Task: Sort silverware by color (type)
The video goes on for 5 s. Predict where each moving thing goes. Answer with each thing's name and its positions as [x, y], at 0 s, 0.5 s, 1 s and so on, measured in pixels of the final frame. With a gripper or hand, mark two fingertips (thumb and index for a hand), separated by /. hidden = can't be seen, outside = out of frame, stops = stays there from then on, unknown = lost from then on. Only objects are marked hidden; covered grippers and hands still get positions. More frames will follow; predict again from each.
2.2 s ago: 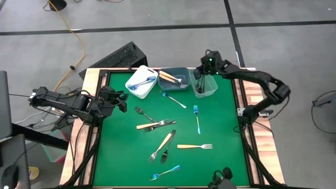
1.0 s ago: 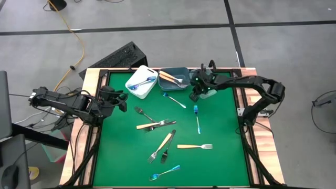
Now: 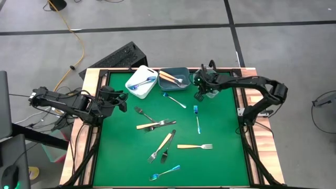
robot's left gripper: [123, 91]/[128, 93] [123, 91]/[128, 93] [123, 91]/[127, 93] [123, 91]/[127, 94] [123, 92]/[128, 94] [123, 92]/[128, 94] [123, 92]/[128, 94] [123, 92]/[128, 94] [123, 92]/[128, 94] [124, 93]/[128, 96] [126, 98]/[130, 101]
robot's right gripper: [200, 89]/[200, 89] [211, 82]/[211, 82] [224, 81]/[224, 81] [232, 84]/[232, 84] [231, 84]/[231, 84] [226, 82]/[226, 82] [229, 80]/[229, 80] [225, 80]/[225, 80] [224, 79]/[224, 79] [205, 92]/[205, 92] [193, 123]/[193, 121]

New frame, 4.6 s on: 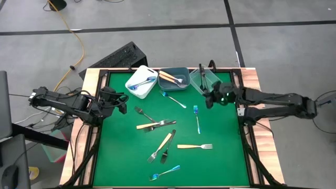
blue metallic fork: [197, 119] [197, 119] [197, 119] [197, 119] [197, 119] [197, 119] [197, 119] [197, 119] [197, 119] [197, 120] [185, 111]
robot's right gripper: [202, 95]/[202, 95] [193, 126]/[193, 124] [201, 123]/[203, 120] [201, 114]/[205, 110] [200, 114]/[204, 110] [197, 115]/[203, 112] [196, 117]/[202, 114] [196, 117]/[201, 114] [196, 119]/[201, 116] [198, 118]/[198, 118] [184, 113]/[184, 113]

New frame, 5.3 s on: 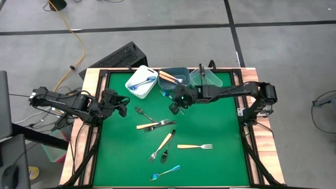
blue metallic fork: [174, 103] [162, 84] [150, 76] [143, 76] [142, 76] [142, 76] [145, 76] [147, 77] [148, 77] [148, 78] [147, 80]
human hand: outside outside outside outside outside outside outside outside [163, 188]/[157, 183] [162, 187]/[155, 180] [161, 186]/[152, 177]
robot's right gripper: [173, 100]/[173, 100] [160, 81]/[160, 81] [146, 73]/[146, 73] [138, 75]/[138, 75] [134, 69]/[134, 69] [135, 73]/[135, 73] [137, 81]/[137, 81] [139, 80]/[139, 80] [149, 75]/[149, 75] [141, 76]/[141, 76] [143, 78]/[143, 78]

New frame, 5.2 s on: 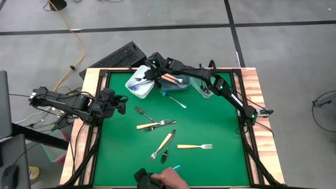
robot's left gripper: [122, 97]/[126, 99] [122, 97]/[126, 99] [122, 97]/[126, 99] [122, 97]/[126, 99] [123, 98]/[127, 100] [124, 103]/[127, 107] [136, 111]/[137, 117] [142, 122]/[142, 128] [144, 125]/[144, 131] [140, 125]/[140, 130] [140, 125]/[140, 131]
robot's right gripper: [144, 79]/[144, 79] [144, 80]/[144, 80] [144, 80]/[144, 79] [143, 77]/[142, 75] [152, 58]/[152, 55] [178, 57]/[178, 54] [184, 79]/[184, 76] [184, 86]/[184, 83] stops

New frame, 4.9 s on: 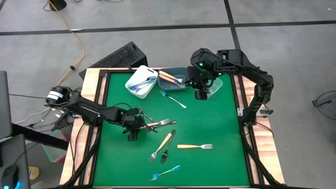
wooden-handled fork: [152, 124] [154, 125] [155, 125] [151, 112] [143, 90] [138, 77] [137, 78] [136, 79] [135, 80] [137, 78] [148, 69]
robot's left gripper: [141, 125]/[141, 130] [141, 126]/[141, 131] [140, 126]/[140, 128] [142, 119]/[142, 121] [137, 98]/[138, 99] [134, 89]/[135, 91] [136, 93]/[136, 95] stops
robot's right gripper: [186, 87]/[186, 84] [186, 87]/[186, 84] [186, 87]/[186, 84] [186, 87]/[186, 84] [176, 85]/[176, 83] [149, 99]/[149, 93] [137, 93]/[137, 84] [133, 89]/[133, 83] [133, 87]/[133, 85] [135, 82]/[135, 81] [145, 73]/[146, 71]

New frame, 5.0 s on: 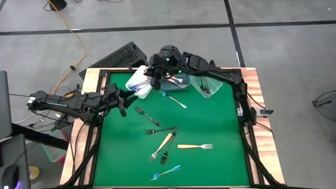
wooden-handled fork: [148, 69] [156, 59] [163, 53] [165, 55] [169, 64] [174, 71] [174, 75] [173, 77] stops
human hand: outside outside outside [185, 188]/[183, 184] [188, 188]/[186, 182] [195, 188]/[192, 179] [195, 188]/[192, 180] [193, 188]/[191, 183] [194, 188]/[192, 183] [194, 188]/[191, 182] [194, 188]/[191, 179]
robot's right gripper: [145, 73]/[146, 71] [155, 66]/[156, 65] [163, 60]/[164, 59] [166, 62]/[166, 61] [168, 67]/[169, 66] [176, 72]/[176, 71] [177, 77]/[177, 76] [177, 83]/[177, 81] [177, 83]/[177, 82] stops

